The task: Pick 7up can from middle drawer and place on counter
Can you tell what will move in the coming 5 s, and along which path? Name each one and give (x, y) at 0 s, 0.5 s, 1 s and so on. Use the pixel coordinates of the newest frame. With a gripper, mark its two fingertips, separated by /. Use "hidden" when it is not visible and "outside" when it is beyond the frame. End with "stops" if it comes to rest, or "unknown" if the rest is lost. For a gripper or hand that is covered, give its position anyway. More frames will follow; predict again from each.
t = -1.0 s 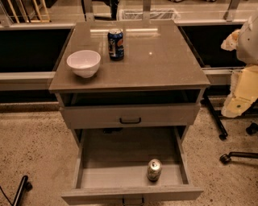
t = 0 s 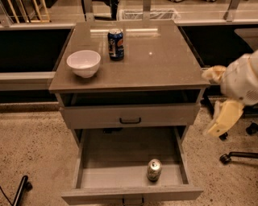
yellow-fingered robot gripper: (203, 75)/(207, 134) (174, 108)/(174, 161) (166, 114)/(167, 165) (165, 121)/(165, 171) (166, 131)/(164, 178) (165, 135)/(163, 181) (161, 137)/(161, 181) (157, 141)/(159, 182) (154, 148)/(156, 184) (152, 155)/(153, 177) (151, 159)/(151, 176)

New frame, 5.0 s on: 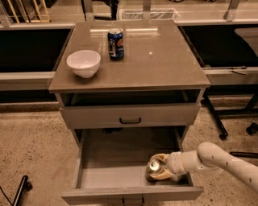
silver-green 7up can: (153, 170) (154, 166) (157, 159) (155, 153) (150, 137) (149, 108) (152, 83) (166, 60) (170, 42) (162, 52) (162, 54)
yellow-fingered robot gripper: (151, 159)/(151, 176) (152, 154)/(152, 174) (154, 147)/(156, 169) (153, 141)/(155, 163) (147, 123)/(150, 145) (145, 91)/(149, 115) (147, 67)/(149, 89) (163, 45)/(162, 63) (168, 28)/(162, 41) (160, 40)/(154, 50) (160, 43)/(152, 54)

